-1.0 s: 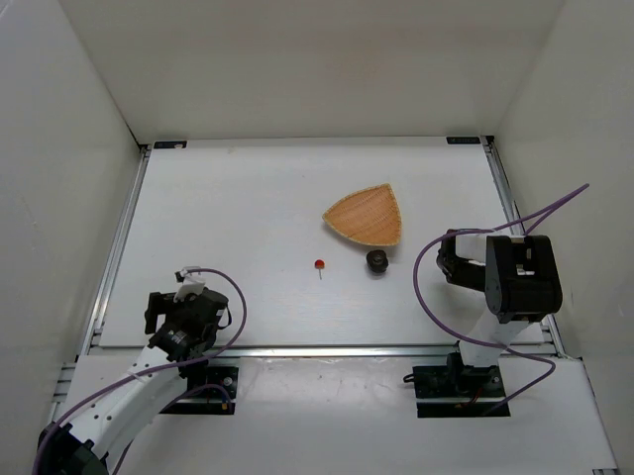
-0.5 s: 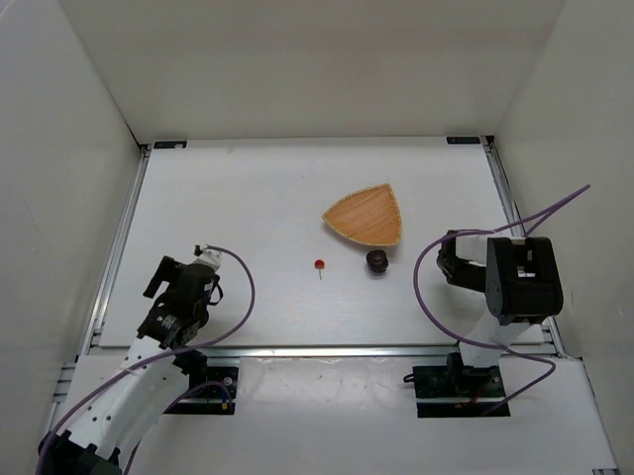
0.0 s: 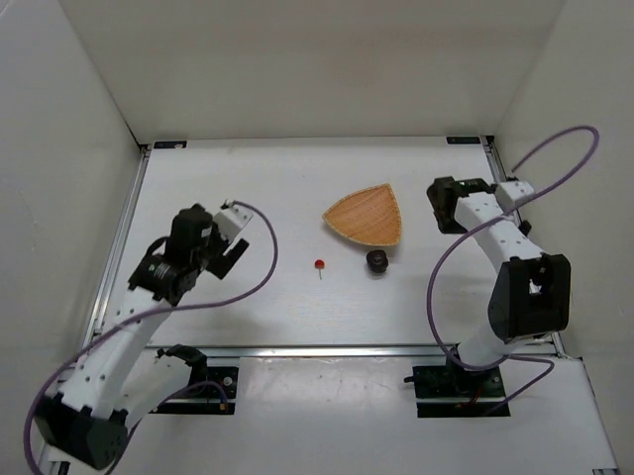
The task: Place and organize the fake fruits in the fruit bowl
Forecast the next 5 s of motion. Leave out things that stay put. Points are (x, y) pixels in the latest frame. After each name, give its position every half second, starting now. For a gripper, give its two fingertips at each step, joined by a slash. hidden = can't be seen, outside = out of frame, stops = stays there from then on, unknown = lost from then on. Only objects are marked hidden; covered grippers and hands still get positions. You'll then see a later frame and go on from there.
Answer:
small red cherry with stem: (319, 265) (319, 265) (317, 262) (313, 259) hidden hidden (364, 218) (364, 218) hidden (364, 218) (363, 219)
dark round mangosteen: (376, 261) (376, 261) (376, 261) (376, 261) (376, 261) (376, 261) (376, 261) (376, 261) (376, 261) hidden (377, 216)
robot's left gripper: (197, 233)/(226, 255) (292, 242)/(311, 263) (310, 252)/(324, 265) (313, 256)/(320, 262) (330, 206)/(337, 212) (359, 201)/(367, 209) (354, 185)/(374, 205) (264, 181)/(291, 196) (258, 207)/(285, 221) (251, 205)/(279, 218) (243, 202)/(272, 214)
robot's right gripper: (508, 224)/(528, 250) (429, 212)/(464, 224) (415, 234)/(448, 243) (415, 234)/(449, 243) (416, 232)/(450, 242) (402, 241)/(436, 246) (376, 259)/(409, 257) (366, 269)/(398, 264) (366, 260)/(384, 258) (348, 231)/(366, 227) (370, 216)/(387, 216)

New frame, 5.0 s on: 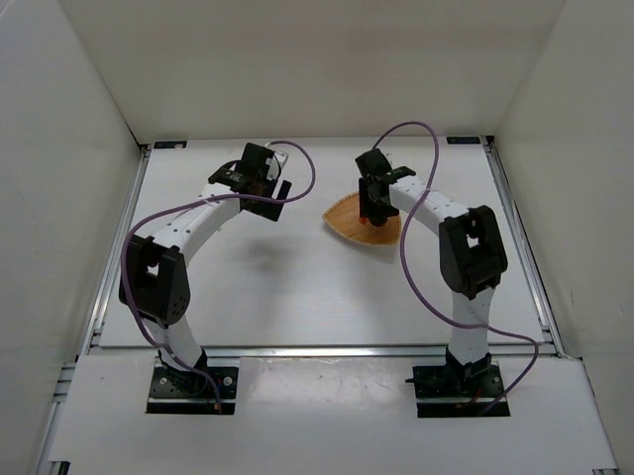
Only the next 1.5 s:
robot's left gripper: (243, 202)/(272, 214) (242, 202)/(271, 214) (164, 201)/(198, 201) (161, 224)/(195, 222)
robot's right gripper: (369, 215)/(386, 214) (366, 207)/(398, 207) (451, 204)/(484, 221) (451, 237)/(480, 256)

